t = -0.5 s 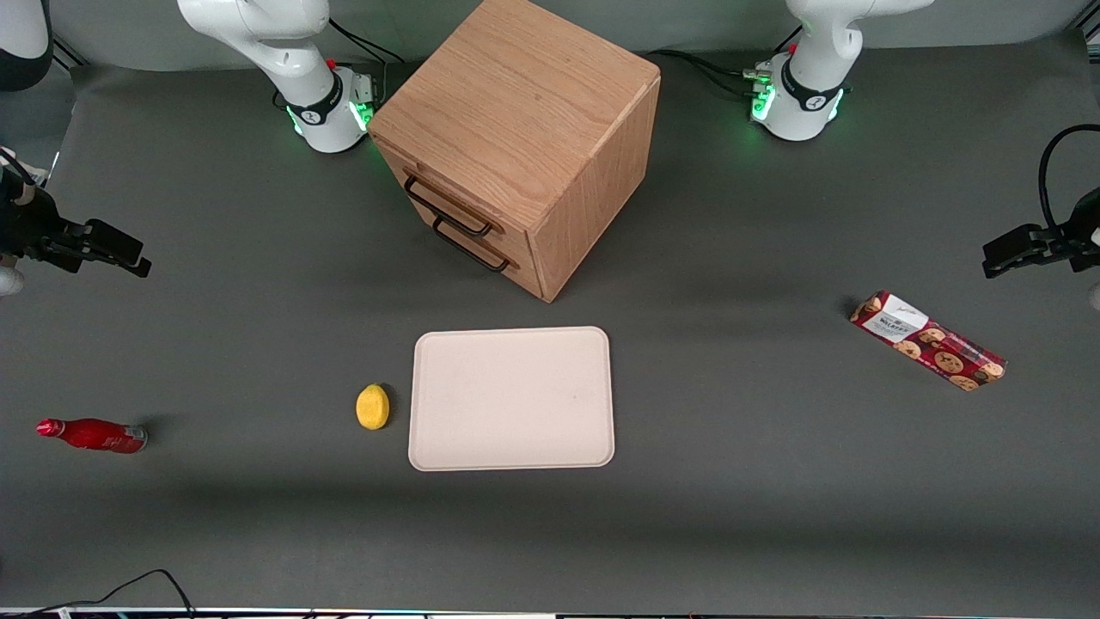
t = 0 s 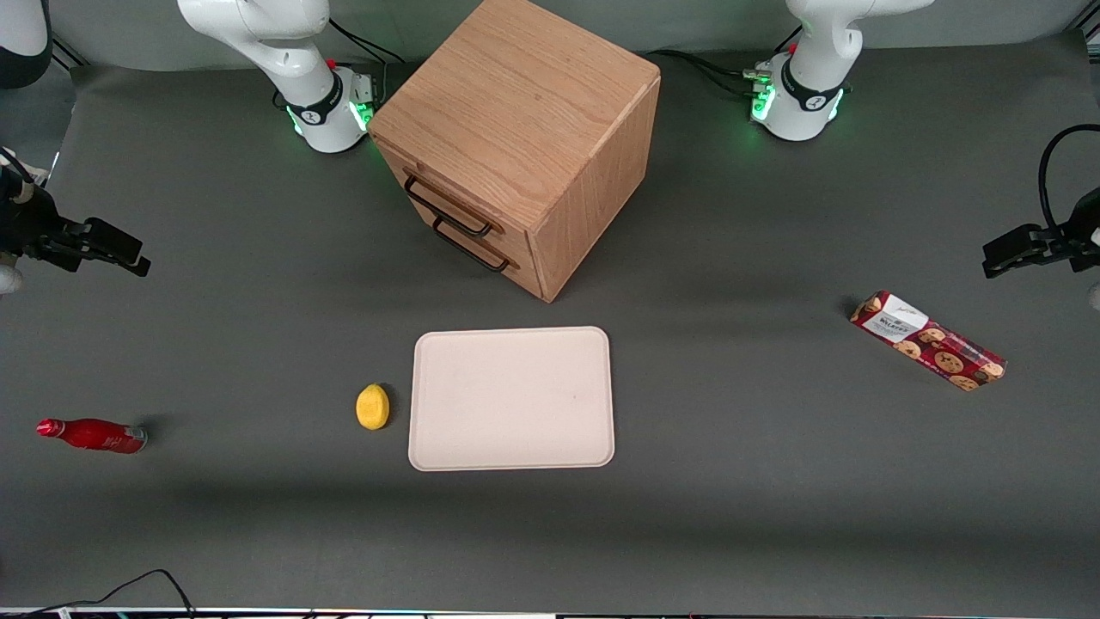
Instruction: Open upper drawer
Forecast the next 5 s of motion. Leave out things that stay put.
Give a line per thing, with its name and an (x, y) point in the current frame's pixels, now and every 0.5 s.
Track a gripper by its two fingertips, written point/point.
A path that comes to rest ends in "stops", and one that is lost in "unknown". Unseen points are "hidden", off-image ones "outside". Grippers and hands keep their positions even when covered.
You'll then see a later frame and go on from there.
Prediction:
gripper: (82, 266)/(145, 271) (82, 266)/(146, 270) (95, 263)/(161, 264) (212, 227)/(279, 211) (308, 190)/(369, 161) (338, 222)/(385, 182) (364, 239)/(407, 203) (390, 239)/(430, 204) (400, 239)/(437, 203) (410, 236)/(446, 200) (417, 246)/(452, 211)

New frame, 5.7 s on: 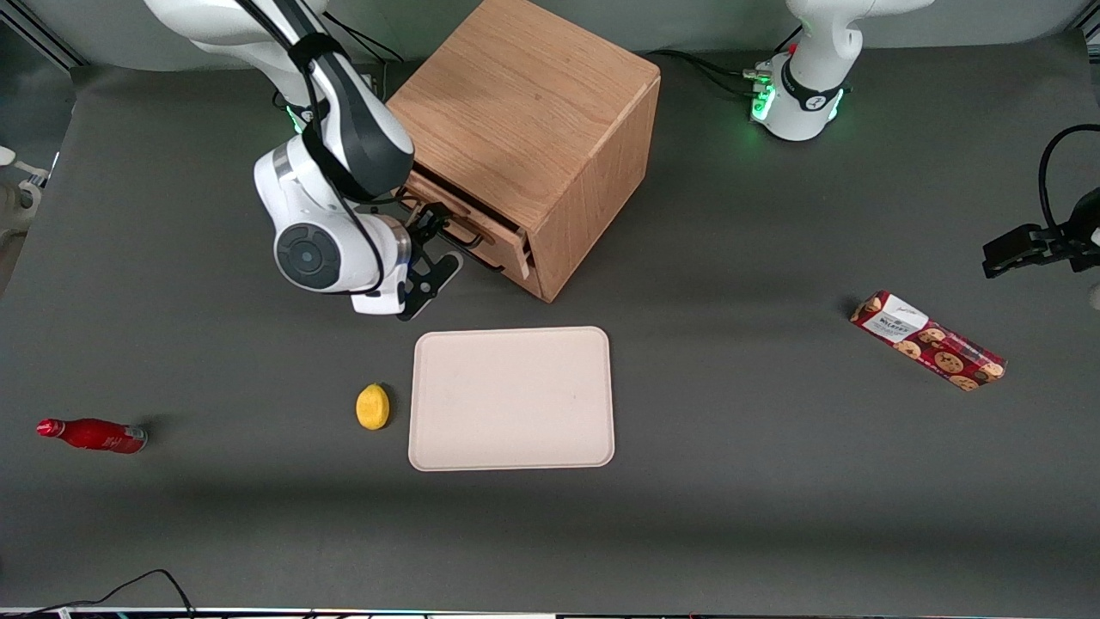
wooden upper drawer with black handle: (493, 160) (481, 176) (468, 191) (455, 206) (442, 222) (428, 238) (420, 248) (417, 253) stops
gripper: (410, 261)/(443, 224) (401, 280)/(431, 240) (387, 297)/(414, 255) (373, 316)/(399, 272) (359, 333)/(384, 288) (344, 349)/(369, 304) (335, 364)/(359, 319) (329, 372)/(354, 327) (317, 378)/(344, 328) (272, 333)/(303, 277) (228, 262)/(285, 237)

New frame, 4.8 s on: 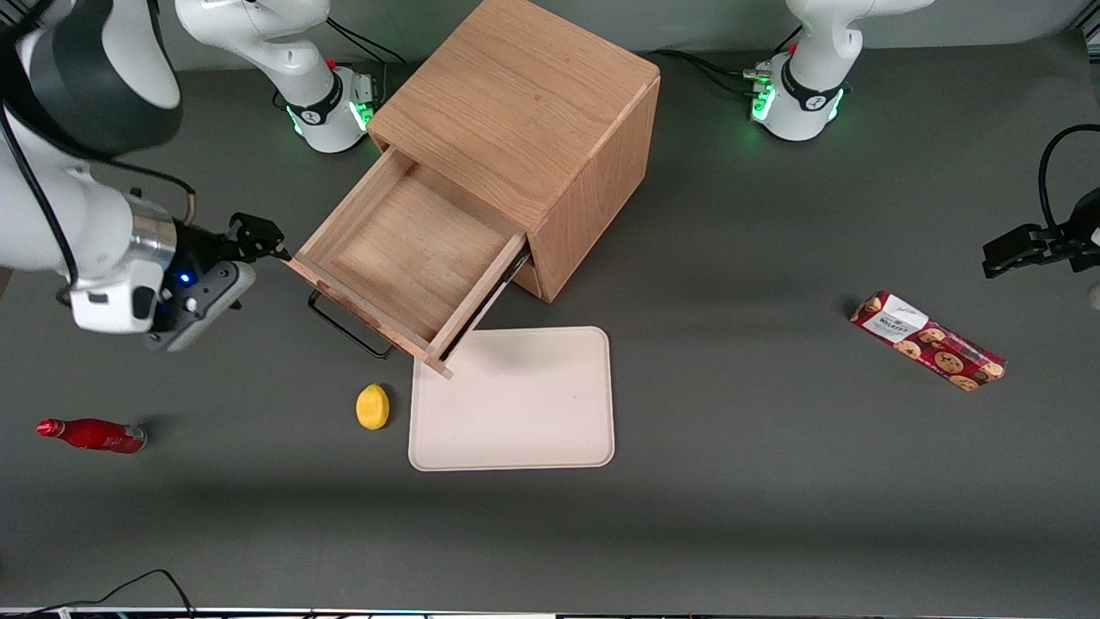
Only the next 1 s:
gripper: (240, 300)/(287, 257) (194, 238)/(258, 227) (127, 245)/(188, 237)

